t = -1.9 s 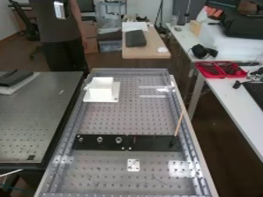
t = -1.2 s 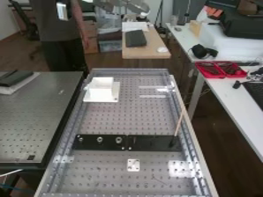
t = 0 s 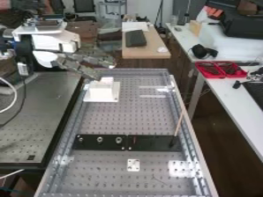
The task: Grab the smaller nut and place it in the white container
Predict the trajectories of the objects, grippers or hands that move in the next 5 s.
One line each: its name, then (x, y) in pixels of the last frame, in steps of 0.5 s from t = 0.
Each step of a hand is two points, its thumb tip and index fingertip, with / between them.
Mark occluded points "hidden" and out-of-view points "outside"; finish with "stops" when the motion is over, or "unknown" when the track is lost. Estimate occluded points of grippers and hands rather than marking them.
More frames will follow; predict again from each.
white and grey robot hand: (94, 53)/(109, 57) (81, 77)/(95, 79) (76, 106)/(83, 106) (76, 125)/(82, 125) (78, 135)/(84, 135) (78, 137)/(84, 136) (79, 138)/(84, 137) stops
gloved human hand: (32, 6)/(39, 8) (38, 17)/(44, 19) (38, 29)/(43, 32) (39, 35)/(45, 39) (41, 38)/(47, 42) (42, 40)/(49, 43) (44, 41)/(50, 45) stops

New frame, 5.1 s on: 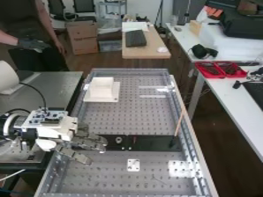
white and grey robot hand: (78, 139)/(83, 138) (78, 140)/(84, 139) (79, 140)/(84, 139) (79, 140)/(84, 139) (79, 140)/(84, 139) (80, 139)/(85, 138) (80, 137)/(85, 136) (84, 127)/(89, 126) (92, 103)/(96, 103) (99, 81)/(104, 80) (101, 74)/(107, 73)
gloved human hand: (44, 42)/(51, 46) (45, 43)/(51, 46) (45, 43)/(51, 46) (46, 44)/(51, 47) (46, 44)/(51, 47) (46, 44)/(51, 46) (47, 42)/(52, 44) (48, 35)/(53, 37) (53, 25)/(58, 26) (61, 19)/(66, 20) outside

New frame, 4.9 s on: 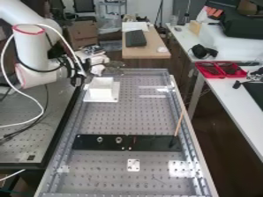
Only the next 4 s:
white and grey robot hand: (101, 74)/(105, 73) (103, 77)/(112, 76) (116, 63)/(130, 60) (129, 48)/(147, 45) (142, 34)/(164, 29) (141, 35)/(164, 30) (141, 32)/(164, 28) (138, 25)/(159, 22) (129, 20)/(149, 18)

